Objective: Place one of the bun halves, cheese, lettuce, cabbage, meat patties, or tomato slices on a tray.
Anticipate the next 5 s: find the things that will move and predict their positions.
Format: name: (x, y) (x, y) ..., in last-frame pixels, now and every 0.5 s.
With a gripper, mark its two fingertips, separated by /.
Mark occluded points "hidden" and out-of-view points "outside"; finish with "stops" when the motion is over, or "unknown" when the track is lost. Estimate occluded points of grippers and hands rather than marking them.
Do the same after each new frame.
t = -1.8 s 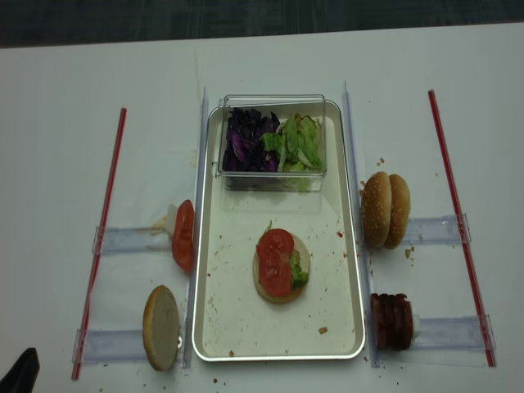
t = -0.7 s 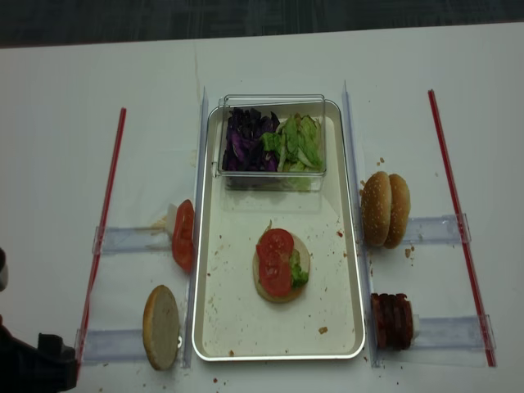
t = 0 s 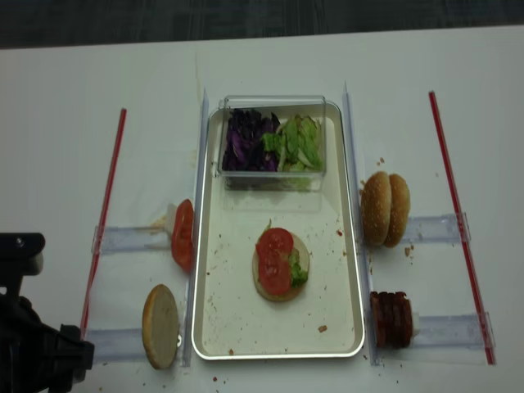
black robot gripper: (20, 388)/(80, 380) (37, 310)/(92, 307) (58, 214)/(108, 213) (74, 144)/(121, 143) (96, 127)/(140, 128) (123, 126)/(166, 131) (202, 130)/(239, 143) (223, 122)/(255, 134) (228, 141)/(258, 151) (230, 146)/(256, 155) (231, 150)/(253, 158)

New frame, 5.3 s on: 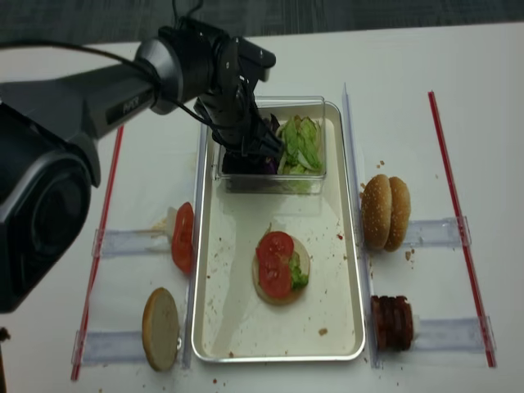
purple cabbage piece: hidden hidden hidden hidden (230, 108) (225, 128) (217, 144) (202, 171) (203, 199) (227, 218) hidden
black robot gripper: (232, 153)/(251, 160) (235, 151)/(248, 155) (238, 148)/(245, 151) (232, 116)/(238, 119) (227, 106)/(233, 109) (223, 125)/(229, 127) (215, 140)/(222, 142) (200, 168)/(206, 171) (201, 196)/(207, 200) (236, 227)/(242, 231) (261, 253)/(268, 256)

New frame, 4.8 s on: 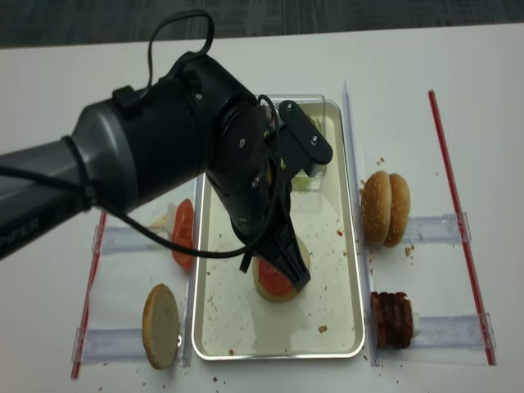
purple cabbage piece: hidden (269, 262) (269, 259) (268, 251) hidden hidden hidden hidden hidden (270, 242) (270, 242)
black robot gripper: (259, 249)/(265, 252) (266, 260)/(273, 264) (267, 257)/(273, 261) (264, 250)/(274, 255) (258, 247)/(282, 258) (256, 245)/(282, 257) (255, 243)/(282, 256) (255, 242)/(282, 255) (256, 238)/(282, 252) (257, 196)/(286, 215) (213, 147)/(246, 164)

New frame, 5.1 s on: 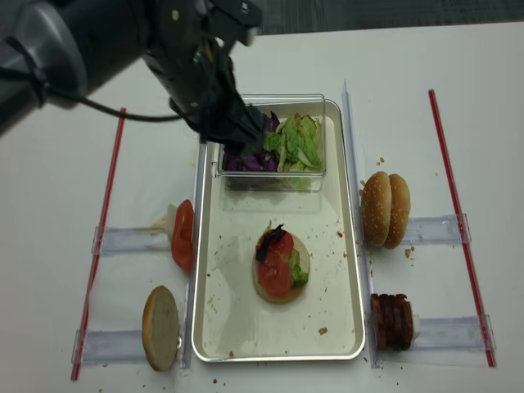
black robot gripper: (204, 138)/(237, 155) (74, 116)/(123, 123) (60, 143)/(110, 148) (41, 232)/(96, 236) (8, 354)/(59, 349) (0, 348)/(61, 341) (0, 349)/(46, 347) (0, 354)/(41, 352) stops

